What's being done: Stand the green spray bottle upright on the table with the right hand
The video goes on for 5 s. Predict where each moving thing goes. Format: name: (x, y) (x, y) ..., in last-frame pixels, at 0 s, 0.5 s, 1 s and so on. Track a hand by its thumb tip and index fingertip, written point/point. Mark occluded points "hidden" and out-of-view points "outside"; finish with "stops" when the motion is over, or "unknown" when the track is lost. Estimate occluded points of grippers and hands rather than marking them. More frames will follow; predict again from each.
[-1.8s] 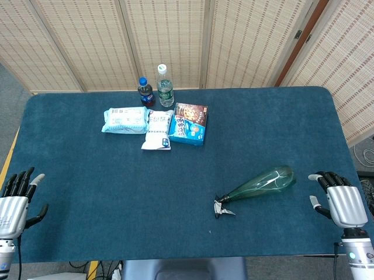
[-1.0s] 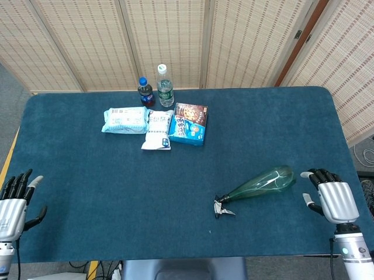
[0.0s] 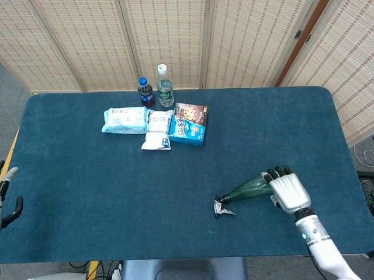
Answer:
green spray bottle: (260, 187) (260, 187) (260, 187) (260, 187) (260, 187) (264, 189) (265, 191) (266, 193) (266, 191) (265, 187) (265, 183)
left robot hand: (20, 197)/(17, 169) outside outside (1, 199)/(0, 170) (0, 199)/(0, 170) (2, 199)/(0, 170) (3, 199)/(0, 170) (4, 200)/(0, 171) (8, 199)/(3, 170) (12, 198)/(6, 170) (14, 199)/(10, 172)
right robot hand: (272, 197)/(262, 174) (255, 198)/(245, 180) (241, 199)/(232, 185) (239, 199)/(231, 187) (236, 199)/(228, 186) (238, 199)/(231, 187) (238, 199)/(231, 186) (239, 199)/(232, 187) (241, 198)/(233, 184) (244, 196)/(235, 178) (247, 191)/(240, 173)

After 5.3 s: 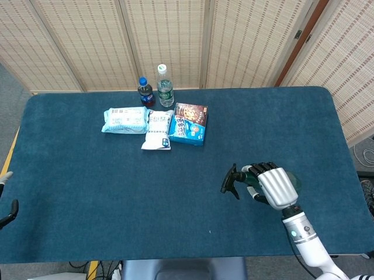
green spray bottle: (265, 181) (267, 177) (273, 176) (275, 177) (279, 181) stops
left robot hand: (16, 200)/(12, 173) (17, 202)/(13, 174) (20, 203)/(17, 176) (20, 205)/(17, 177) (21, 207)/(18, 180) stops
right robot hand: (248, 188)/(243, 170) (257, 181)/(255, 161) (268, 179)/(271, 158) (277, 182)/(278, 161) (284, 185)/(285, 167) (286, 183)/(289, 165) (284, 182)/(287, 163) (282, 184)/(285, 165) (282, 186)/(286, 167) (282, 188)/(288, 169) (284, 189)/(293, 168)

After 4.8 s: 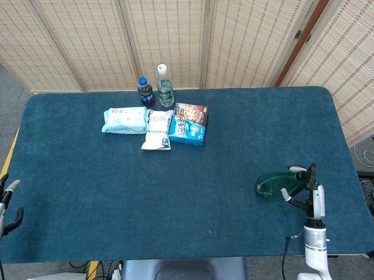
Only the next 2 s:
green spray bottle: (283, 183) (278, 179) stops
right robot hand: (283, 189)/(290, 169) (285, 190)/(297, 166) (288, 191)/(304, 164) (296, 192)/(314, 163) (305, 199)/(320, 170)

